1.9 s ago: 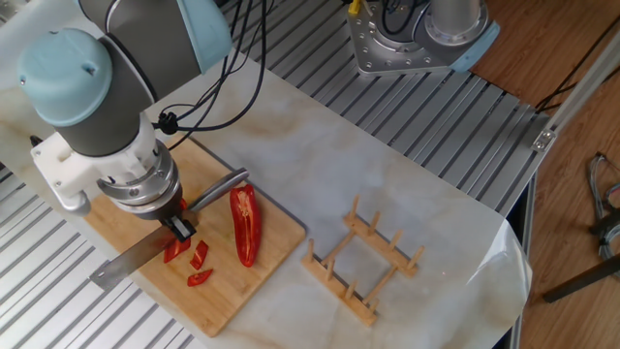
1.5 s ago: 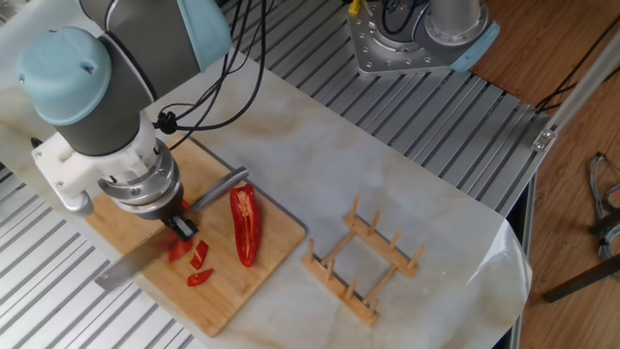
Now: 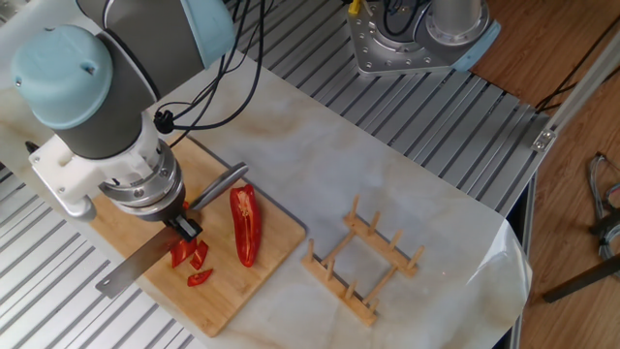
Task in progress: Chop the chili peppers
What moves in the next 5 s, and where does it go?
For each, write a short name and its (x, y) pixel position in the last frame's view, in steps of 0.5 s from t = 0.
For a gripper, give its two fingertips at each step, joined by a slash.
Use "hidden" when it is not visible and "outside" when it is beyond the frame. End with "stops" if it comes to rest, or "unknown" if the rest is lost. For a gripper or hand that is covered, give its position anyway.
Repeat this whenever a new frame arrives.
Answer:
steel knife: (165, 238) (164, 241) (163, 244) (161, 246) (161, 247) (164, 246) (166, 244) (168, 241) (170, 238) (173, 244) (178, 250)
red chili slice: (183, 252) (183, 253) (182, 254) (180, 255) (181, 254) (184, 253) (185, 253) (185, 253) (185, 253) (190, 257) (196, 262)
red chili slice: (200, 255) (200, 255) (200, 255) (200, 255) (200, 255) (200, 255) (200, 255) (200, 255) (200, 255) (204, 258) (210, 264)
gripper: (183, 227)/(182, 226) (182, 231)/(182, 231) (181, 234)/(180, 233) (178, 236)/(177, 235) (177, 236)/(176, 235) (182, 234)/(181, 233) (185, 229)/(185, 229) (187, 226)/(186, 226) (186, 227)/(186, 227) (188, 232)/(187, 231) (194, 237)/(193, 237)

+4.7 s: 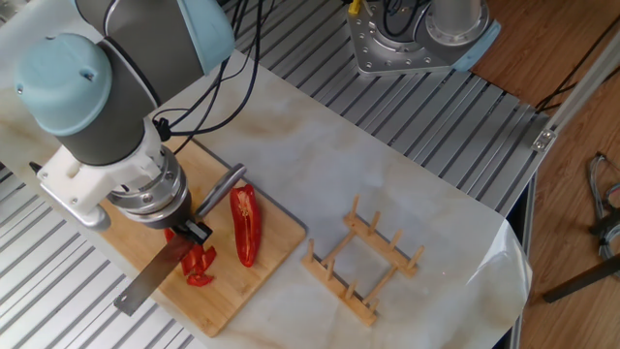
steel knife: (174, 246) (180, 253) (188, 261) (178, 250) (165, 237) (160, 221) (162, 211) (163, 210) (165, 212) stops
red chili slice: (192, 259) (199, 265) (206, 270) stops
red chili slice: (206, 260) (213, 267) (221, 272) stops
red chili tip slice: (200, 280) (205, 287) (215, 294) stops
gripper: (191, 234)/(190, 234) (197, 241)/(197, 241) (205, 247)/(204, 246) (191, 236)/(190, 236) (180, 224)/(179, 223) (176, 207)/(176, 207) (179, 198)/(179, 197) (180, 202)/(180, 201) (182, 204)/(182, 204) stops

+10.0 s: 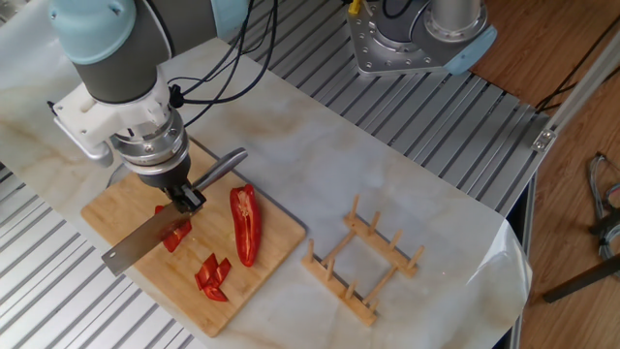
steel knife: (169, 217) (168, 216) (168, 217) (169, 218) (175, 214) (179, 210) (186, 202) (187, 201) (187, 202) (187, 204) (186, 207)
red chili half with stem end: (172, 227) (171, 226) (171, 226) (171, 227) (180, 223) (183, 219) (190, 212) (191, 211) (190, 212) stops
red chili slice: (176, 236) (175, 235) (175, 235) (176, 236) (184, 231) (189, 226) (195, 219) (197, 218) (197, 219) stops
gripper: (185, 207)/(185, 207) (185, 206)/(185, 206) (189, 206)/(188, 206) (190, 206)/(190, 206) (194, 203)/(193, 203) (197, 199)/(196, 198) (202, 191)/(201, 191) (203, 190)/(202, 190) (202, 189)/(202, 189) (203, 194)/(202, 194) (199, 200)/(198, 200)

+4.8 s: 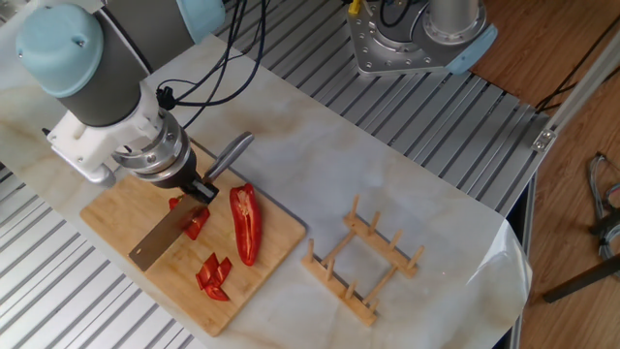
steel knife: (186, 207) (186, 207) (185, 208) (183, 208) (186, 205) (189, 202) (192, 198) (196, 197) (193, 200) (189, 207) (188, 215)
red chili half with stem end: (189, 216) (189, 216) (186, 216) (184, 215) (186, 212) (186, 207) (185, 197) (187, 195) (186, 196) (187, 199) (194, 197)
red chili slice: (196, 223) (196, 223) (194, 223) (192, 224) (194, 220) (197, 217) (201, 215) (205, 213) (205, 213) (206, 214) (209, 218)
gripper: (201, 200)/(200, 199) (198, 200)/(198, 200) (199, 197)/(199, 196) (201, 194)/(201, 194) (203, 191)/(202, 191) (206, 189)/(205, 189) (209, 186)/(208, 186) (212, 185)/(211, 184) (209, 189)/(208, 189) (206, 196)/(205, 196) (205, 201)/(205, 201)

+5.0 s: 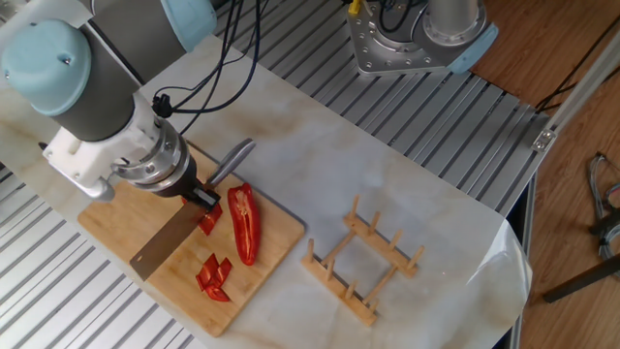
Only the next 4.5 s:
steel knife: (188, 215) (189, 223) (191, 243) (192, 261) (182, 255) (168, 239) (167, 242) (174, 232) (182, 214) (195, 191)
red chili slice: (209, 218) (214, 225) (222, 241) (229, 254) stops
gripper: (205, 201)/(205, 201) (208, 210)/(207, 210) (210, 226)/(209, 226) (213, 244)/(213, 243) (201, 239)/(200, 238) (185, 224)/(185, 224) (180, 226)/(180, 226) (182, 218)/(182, 217) (190, 202)/(189, 202) (203, 182)/(202, 182)

